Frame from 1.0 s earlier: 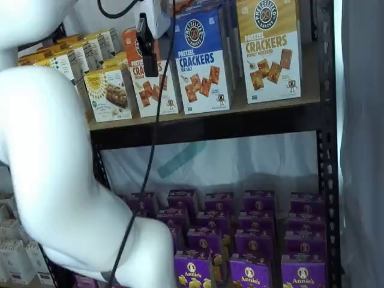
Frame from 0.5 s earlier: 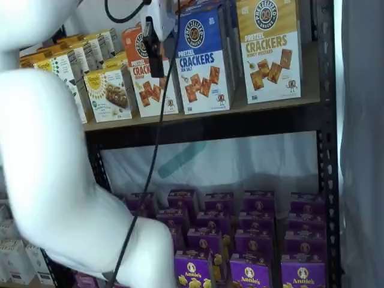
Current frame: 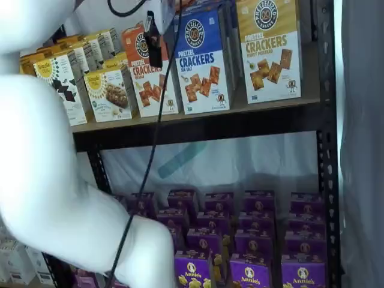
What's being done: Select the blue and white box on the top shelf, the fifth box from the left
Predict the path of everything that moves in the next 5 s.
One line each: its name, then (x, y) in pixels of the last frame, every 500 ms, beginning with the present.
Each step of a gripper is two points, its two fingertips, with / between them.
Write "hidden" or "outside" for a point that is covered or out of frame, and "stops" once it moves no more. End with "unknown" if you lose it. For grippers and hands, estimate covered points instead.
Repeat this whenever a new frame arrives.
robot gripper: (154, 66)/(159, 66) (150, 51)/(155, 51) (148, 36)/(154, 36) (154, 29)/(159, 29) (164, 28)/(169, 28) (170, 28)/(175, 28) (175, 28)/(180, 28) (180, 30)/(185, 30) (183, 35)/(189, 35) (186, 37)/(191, 37) (187, 38)/(192, 38)

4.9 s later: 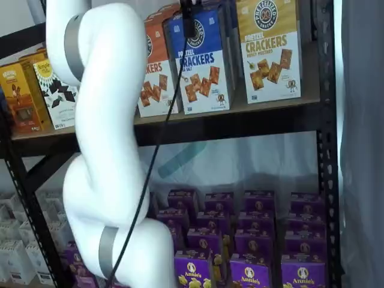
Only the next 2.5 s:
robot gripper: (187, 37)/(193, 37) (185, 40)/(190, 40) (184, 42)/(190, 41) (183, 42)/(188, 41) (180, 41)/(185, 40) (176, 40)/(182, 39)

